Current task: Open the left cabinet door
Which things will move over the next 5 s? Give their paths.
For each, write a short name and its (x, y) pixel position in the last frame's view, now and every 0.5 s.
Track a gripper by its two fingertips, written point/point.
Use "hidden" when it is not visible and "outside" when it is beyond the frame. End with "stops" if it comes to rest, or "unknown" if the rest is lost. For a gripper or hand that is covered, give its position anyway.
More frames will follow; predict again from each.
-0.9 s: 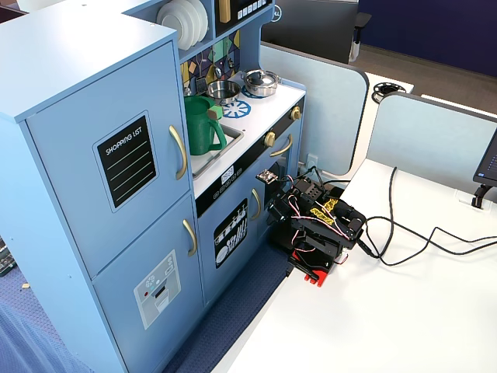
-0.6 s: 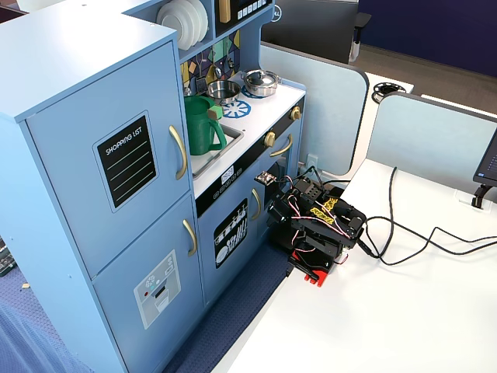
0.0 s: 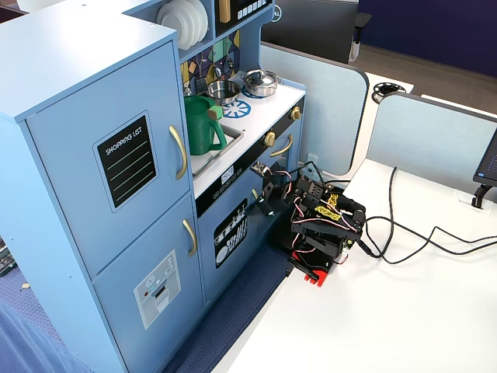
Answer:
blue cabinet door with shopping list: (123, 158) (123, 158) (123, 158) (128, 162) (133, 167) (139, 172) (142, 177) (146, 183) (149, 188) stops
black robot gripper: (248, 210)/(251, 218) (208, 176)/(207, 187) (192, 156)/(191, 171) (186, 164)/(187, 181) (192, 167)/(195, 186) (217, 163)/(220, 183) (219, 171)/(222, 191) (214, 182)/(217, 202) (211, 187)/(214, 206) (216, 170)/(217, 184) (243, 200)/(246, 207)

